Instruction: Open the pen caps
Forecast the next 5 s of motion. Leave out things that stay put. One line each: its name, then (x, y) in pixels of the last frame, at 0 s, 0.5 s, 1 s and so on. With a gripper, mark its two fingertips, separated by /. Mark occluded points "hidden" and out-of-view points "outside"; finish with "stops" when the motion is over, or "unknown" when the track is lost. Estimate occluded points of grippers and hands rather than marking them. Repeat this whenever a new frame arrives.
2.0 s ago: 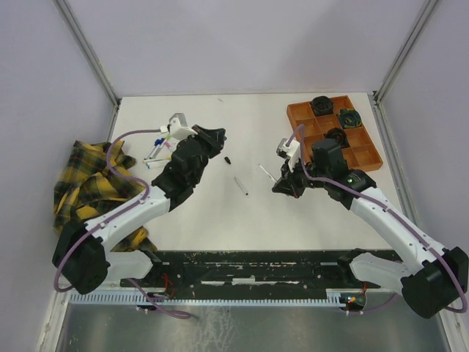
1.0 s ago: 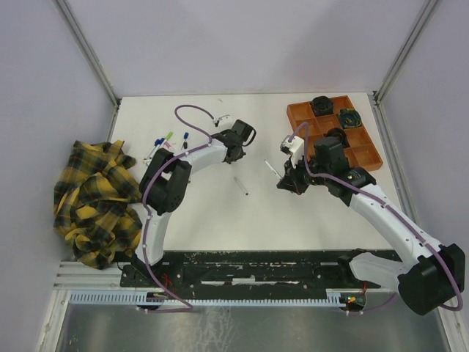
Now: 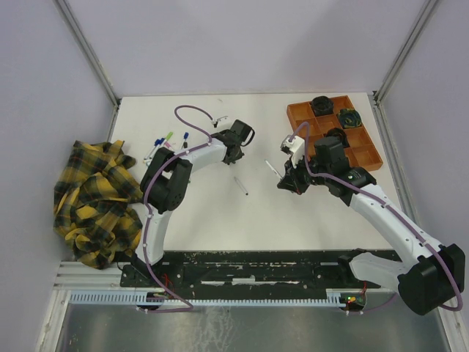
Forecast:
thin white pen with green tip: (276, 172) (275, 173) (273, 174) (270, 175) (259, 177) (253, 178) (253, 179) (252, 180) (248, 184) stops
robot's left gripper: (229, 158)/(233, 156) (230, 153)/(235, 151) (223, 154)/(227, 152) (216, 170)/(222, 168) (205, 193)/(218, 194) (195, 198)/(209, 198) (196, 201)/(210, 201) (196, 198)/(210, 197) (195, 196)/(208, 195) (195, 196)/(209, 195) (197, 199)/(212, 198)
robot's right gripper: (280, 183)/(280, 183) (279, 184)/(279, 184) (276, 186)/(276, 186) (274, 186)/(274, 186) (269, 191)/(269, 191) (253, 182)/(253, 181) (252, 184)/(253, 184) (252, 187)/(254, 186) (250, 188)/(254, 187) (250, 189)/(254, 187) (252, 179)/(256, 176)

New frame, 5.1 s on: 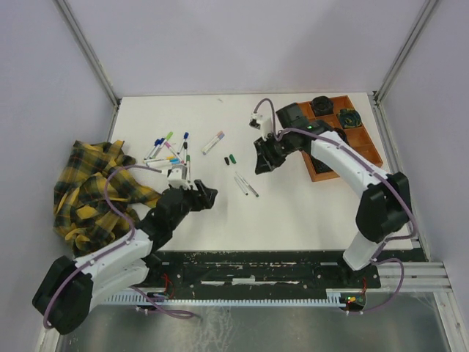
white barrel of lavender marker: (213, 145) (213, 145) (213, 145) (213, 145) (213, 145) (213, 145) (213, 145) (213, 145) (213, 147) (212, 157) (211, 165)
robot's left gripper: (200, 191)/(215, 190) (209, 153)/(227, 155) (210, 140)/(217, 141) (212, 140)/(216, 141) (209, 143)/(215, 144) (211, 143)/(215, 144) (211, 145)/(215, 146) (211, 146)/(214, 147) (214, 148)/(215, 148) (213, 160)/(214, 160) (211, 165)/(212, 165)
robot's right gripper: (256, 171)/(260, 168) (273, 174)/(276, 168) (275, 177)/(279, 172) (275, 177)/(279, 172) (275, 178)/(279, 172) (275, 178)/(279, 172) (275, 178)/(279, 172) (275, 178)/(279, 172) (275, 178)/(279, 172) (273, 180)/(276, 174) (271, 182)/(273, 177)

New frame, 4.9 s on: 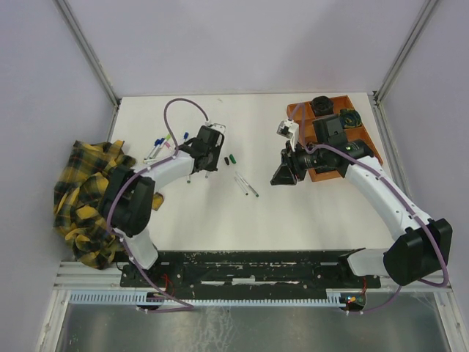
white barrel of lavender marker: (211, 164) (218, 167) (231, 170) (243, 172) (252, 174) (256, 175) (257, 175) (257, 179) (258, 182) (258, 183) (259, 187)
lavender marker cap: hidden (222, 151) (232, 153) (241, 155) (249, 157) (254, 158) (254, 158) (251, 162) hidden hidden hidden
robot's left gripper: (211, 165)/(212, 165) (217, 167)/(218, 167) (227, 168)/(228, 169) (244, 174)/(245, 175) (254, 176)/(254, 176) (259, 176)/(259, 177) (256, 175)/(262, 179) (248, 161)/(255, 168) (253, 162)/(257, 166) (257, 167)/(257, 167) (256, 170)/(256, 170)
robot's right gripper: (271, 182)/(274, 176) (269, 182)/(271, 177) (268, 182)/(270, 176) (263, 183)/(266, 174) (255, 190)/(256, 180) (253, 191)/(254, 187) (254, 188)/(254, 188) (258, 195)/(258, 195) (259, 198)/(259, 197) (259, 198)/(259, 198) (258, 191)/(258, 187)

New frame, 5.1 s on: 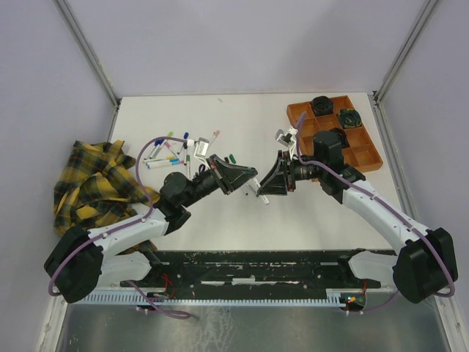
white barrel of lavender marker: (259, 188) (261, 186) (262, 183) (264, 180) (270, 178) (274, 177) stops
robot's left gripper: (256, 170)/(256, 170) (257, 166)/(257, 166) (222, 120)/(222, 120) (213, 126)/(213, 126) (236, 147)/(236, 147) (239, 150)/(239, 150) (240, 155)/(240, 155) (238, 156)/(240, 156) (237, 155)/(240, 154) (236, 152)/(240, 151) (218, 143)/(224, 142)
robot's right gripper: (258, 191)/(258, 187) (256, 187)/(256, 187) (251, 183)/(251, 183) (261, 182)/(261, 182) (270, 181)/(270, 181) stops

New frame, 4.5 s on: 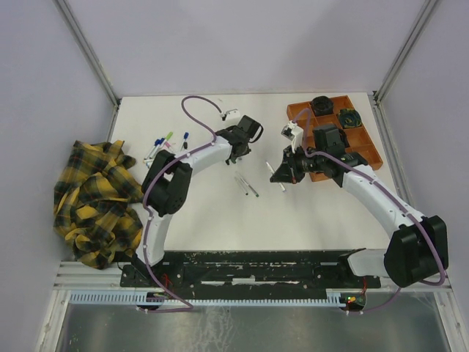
white barrel of lavender marker: (276, 177) (273, 177) (267, 177) (261, 176) (256, 177) (255, 178) stops
white marker with peach cap: hidden hidden hidden hidden hidden hidden hidden (209, 144) (222, 160) (242, 177) (256, 180)
robot's left gripper: (235, 151)/(240, 150) (216, 142)/(222, 141) (201, 138)/(214, 139) (200, 138)/(213, 139) (202, 143)/(214, 144) (204, 145)/(213, 145) (208, 145)/(210, 145) (206, 150)/(206, 150) (222, 168)/(222, 168) (239, 180)/(239, 180) (261, 185)/(261, 185)
robot's right gripper: (273, 178)/(273, 178) (271, 180)/(271, 180) (258, 174)/(258, 174) (257, 180)/(258, 180) (254, 181)/(257, 180) (253, 182)/(257, 180) (256, 175)/(260, 173) (270, 154)/(274, 149) (269, 177)/(275, 161) (267, 176)/(271, 162) (262, 178)/(264, 165)

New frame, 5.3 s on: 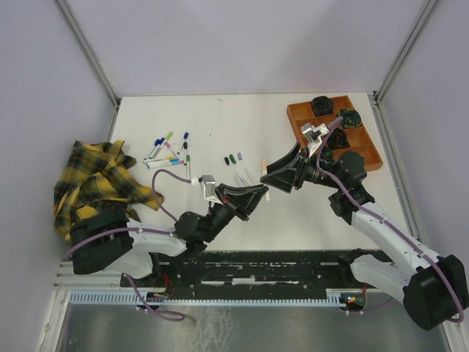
white marker with peach cap: (265, 180) (267, 180) (268, 180) (269, 182) (271, 187) (271, 189) (271, 189) (271, 189) (270, 189) (269, 188) (268, 184)
robot's left gripper: (266, 186)/(266, 186) (267, 185)/(267, 185) (259, 183)/(267, 192) (239, 179)/(252, 191) (241, 165)/(252, 172) (250, 166)/(257, 173) (251, 163)/(259, 171) (257, 163)/(263, 170) (266, 169)/(268, 174) (269, 174)/(269, 174) (259, 143)/(260, 143)
robot's right gripper: (260, 178)/(262, 169) (259, 177)/(259, 175) (259, 179)/(259, 179) (264, 181)/(264, 181) (265, 187)/(265, 187) (264, 188)/(264, 188) (264, 188)/(264, 188) (264, 189)/(264, 189) (263, 188)/(263, 188) (263, 187)/(263, 187) (260, 180)/(260, 180)

